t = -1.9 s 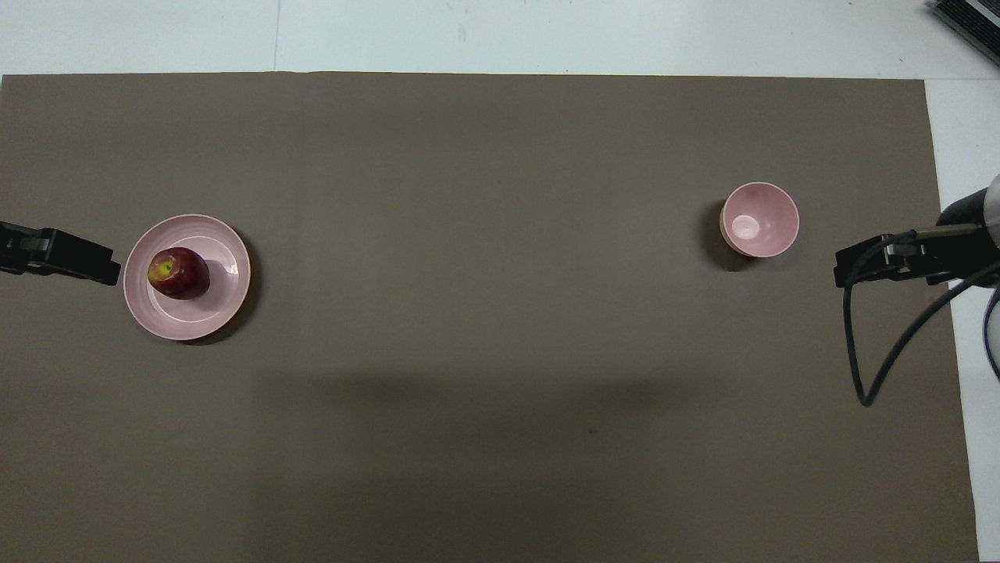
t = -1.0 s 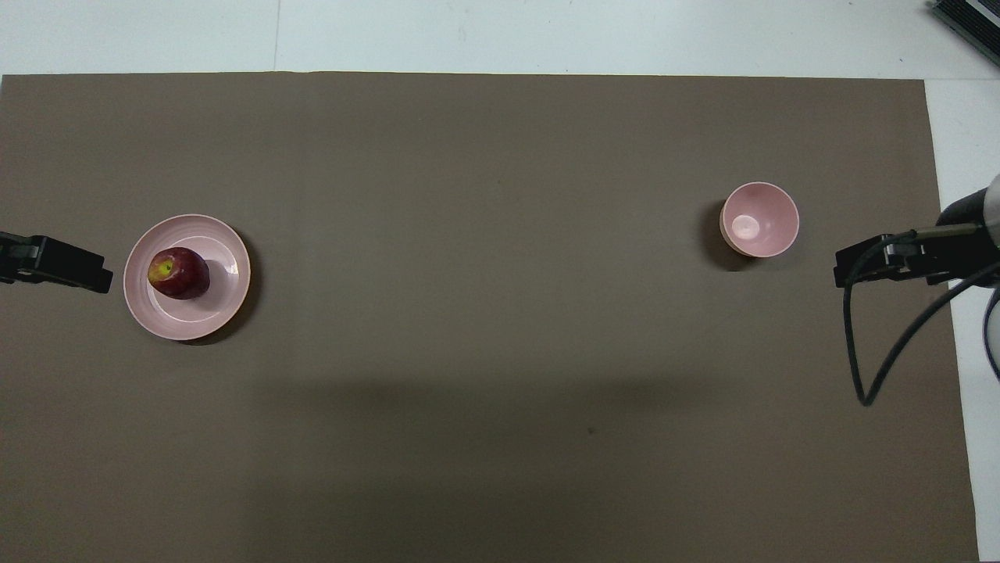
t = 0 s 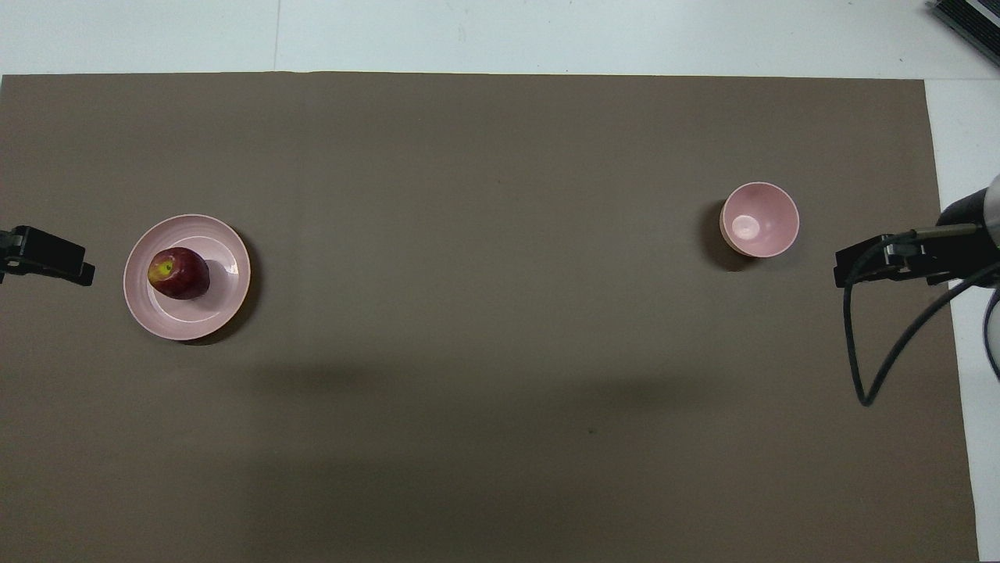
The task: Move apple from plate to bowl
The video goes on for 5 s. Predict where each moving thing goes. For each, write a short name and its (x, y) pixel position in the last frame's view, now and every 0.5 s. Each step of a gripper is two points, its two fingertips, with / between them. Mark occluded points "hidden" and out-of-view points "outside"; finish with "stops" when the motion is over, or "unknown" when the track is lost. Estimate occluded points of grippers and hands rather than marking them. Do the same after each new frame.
red apple: (178, 274) (178, 274) (178, 274) (178, 274) (175, 272) (179, 263) (189, 253) (219, 246) (277, 248) (339, 265) (388, 272)
robot's left gripper: (84, 275)/outside (127, 245)/(54, 244) (177, 254)/(115, 254) (195, 267)/(137, 266) (196, 278)/(149, 277) (194, 258)/(145, 262) (211, 241)/(164, 263) (244, 233)/(203, 262) (297, 228)/(266, 266) (355, 244)/(331, 290) (387, 242)/(379, 299)
robot's right gripper: (927, 275)/(842, 277) (927, 275)/(842, 277) (927, 275)/(842, 277) (927, 275)/(842, 277) (922, 276)/(836, 278) (869, 260)/(791, 262) (734, 261)/(676, 256) (609, 246)/(565, 226) (551, 238)/(517, 222) (521, 249)/(494, 245) (518, 285)/(498, 282)

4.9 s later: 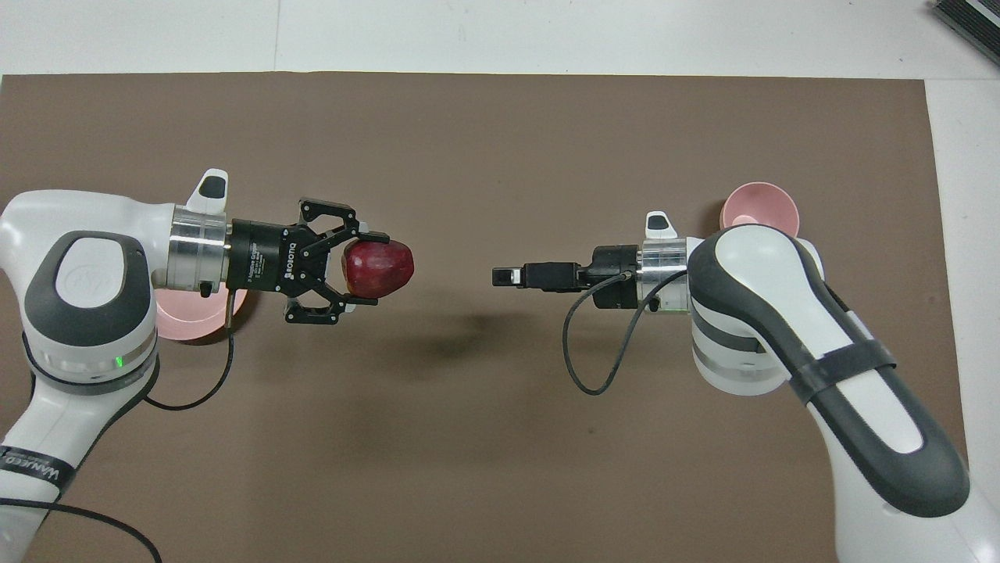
red apple: (378, 267) (444, 297) (467, 321) (498, 341) (505, 344) (510, 340) (537, 336) (602, 335) (691, 313) (758, 263) (782, 218)
robot's left gripper: (386, 239)/(375, 295) (448, 267)/(441, 325) (472, 291)/(469, 351) (506, 310)/(503, 370) (510, 313)/(507, 373) (511, 311)/(509, 375) (500, 302)/(502, 375) (438, 270)/(438, 339) (316, 191)/(319, 263) (289, 178)/(268, 247) (264, 195)/(213, 243)
robot's right gripper: (516, 281)/(495, 278) (508, 294)/(495, 291) (507, 305)/(493, 307) (503, 327)/(491, 335) (505, 346)/(495, 357) (505, 345)/(496, 356) (538, 335)/(526, 348) (613, 334)/(587, 356) (717, 308)/(680, 334) (793, 253)/(741, 281) (814, 207)/(761, 232)

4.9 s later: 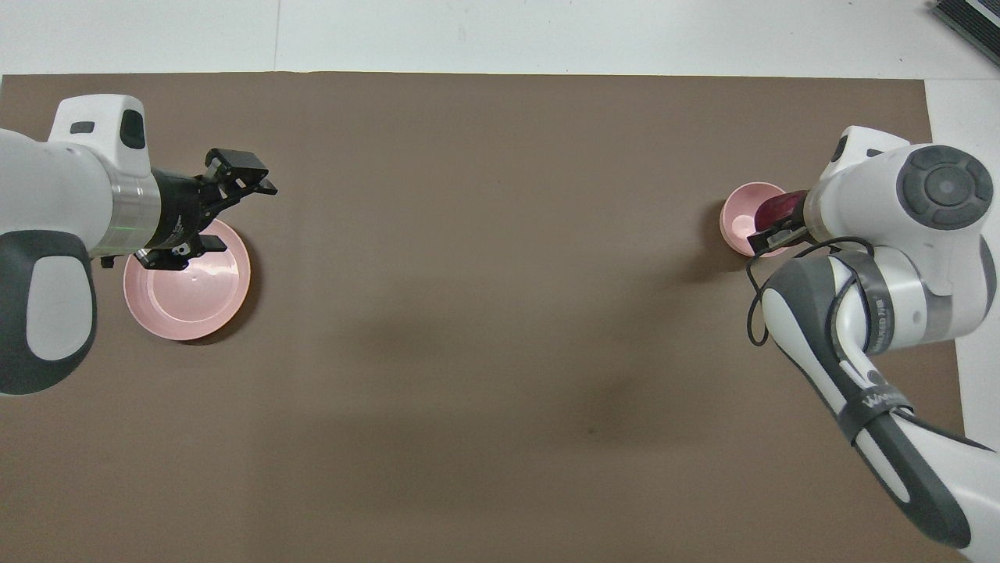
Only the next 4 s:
red apple: (784, 219) (769, 214) (764, 218) stops
robot's left gripper: (268, 188)/(222, 240) (223, 234)/(149, 248) (149, 248)/(65, 249) (123, 252)/(34, 250) stops
robot's right gripper: (816, 210)/(763, 235) (800, 205)/(749, 227) (803, 205)/(747, 228) (803, 206)/(746, 229) (819, 233)/(752, 236) (897, 264)/(813, 259) (923, 271)/(840, 261) (951, 270)/(869, 261) (947, 272)/(864, 262)

